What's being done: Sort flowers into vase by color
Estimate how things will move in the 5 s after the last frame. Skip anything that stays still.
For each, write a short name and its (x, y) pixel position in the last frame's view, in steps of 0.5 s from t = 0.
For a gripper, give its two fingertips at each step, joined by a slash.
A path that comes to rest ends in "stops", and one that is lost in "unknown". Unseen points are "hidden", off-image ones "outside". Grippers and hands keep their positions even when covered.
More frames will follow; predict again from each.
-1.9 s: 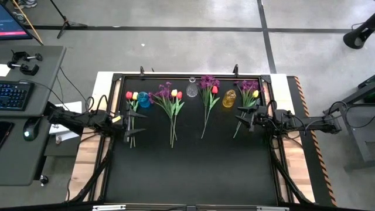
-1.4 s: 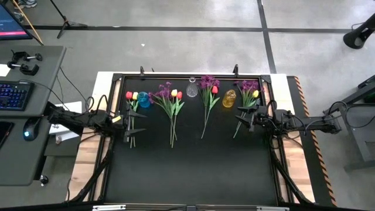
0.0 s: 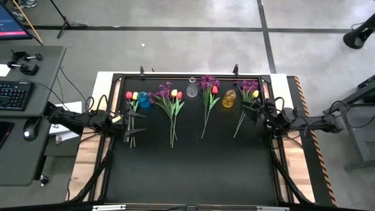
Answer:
right gripper: (241, 101)/(239, 108) (232, 105)/(230, 113) (214, 116)/(214, 125) (217, 115)/(216, 124) (226, 112)/(225, 122) (228, 106)/(226, 114) (234, 96)/(233, 103) (239, 100)/(237, 104) (244, 102)/(240, 105) (244, 103)/(242, 105) (246, 101)/(244, 103)

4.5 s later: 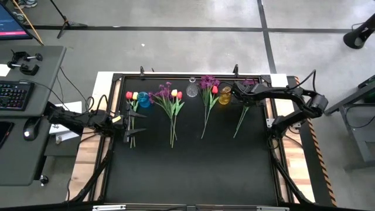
purple flower bunch: (247, 97) (248, 95) (249, 84) (240, 59) (235, 52) (232, 51) (242, 53) (237, 58) (229, 66) (226, 72) (226, 72)
right gripper: (244, 103)/(242, 105) (246, 101)/(244, 103) (248, 93)/(246, 95) (240, 80)/(238, 82) (236, 76)/(234, 79) (233, 75)/(231, 77) (236, 72)/(235, 75) (234, 76)/(232, 79) (230, 84)/(228, 86) (231, 87)/(221, 93) (231, 96)/(220, 103)

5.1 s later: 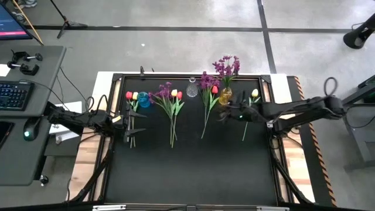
purple flower bunch: (207, 94) (207, 94) (207, 94) (207, 94) (207, 94) (204, 94) (204, 101) (206, 113) (209, 102) (221, 83) (234, 60)
red tulip: (210, 107) (210, 107) (210, 107) (210, 107) (211, 107) (213, 107) (219, 108) stops
right gripper: (231, 98)/(220, 105) (214, 106)/(203, 110) (209, 106)/(199, 108) (209, 105)/(202, 107) (207, 105)/(204, 106) (207, 106)/(205, 107) (211, 113)/(209, 114) (218, 125)/(217, 127) (220, 115)/(219, 117) (227, 98)/(225, 100) (235, 75)/(233, 77)

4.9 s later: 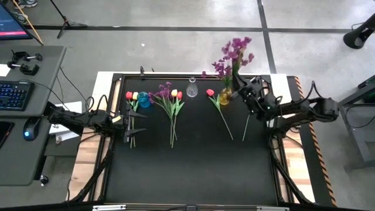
purple flower bunch: (226, 72) (226, 72) (226, 72) (226, 72) (226, 72) (226, 72) (226, 72) (227, 72) (229, 70) (231, 69) (234, 69)
purple flower bunch: (236, 61) (226, 59) (229, 62) (232, 66) (206, 88) (209, 82) (213, 76) (213, 72) (212, 69) (206, 72) (191, 97)
right gripper: (236, 76)/(234, 78) (229, 73)/(227, 74) (232, 77)/(230, 79) (234, 81)/(233, 83) (220, 94)/(220, 96) (219, 88)/(218, 90) (218, 83)/(217, 84) (217, 80)/(216, 81) (218, 76)/(216, 79) stops

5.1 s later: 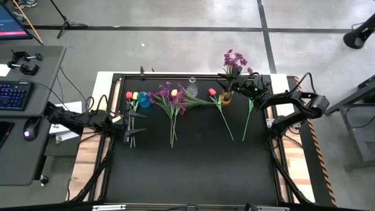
purple flower bunch: (234, 69) (227, 76) stops
purple flower bunch: (187, 102) (187, 101) (187, 101) (187, 101) (187, 101) (187, 101) (186, 101) (184, 101) (182, 101) (202, 98) (233, 92)
right gripper: (218, 73)/(216, 80) (212, 90)/(210, 97) (208, 97)/(206, 104) (206, 101)/(204, 109) (203, 100)/(201, 110) (200, 98)/(199, 108) (200, 100)/(199, 108) (199, 101)/(198, 107) (197, 102)/(197, 106) (210, 102)/(210, 105) (232, 101)/(231, 104)

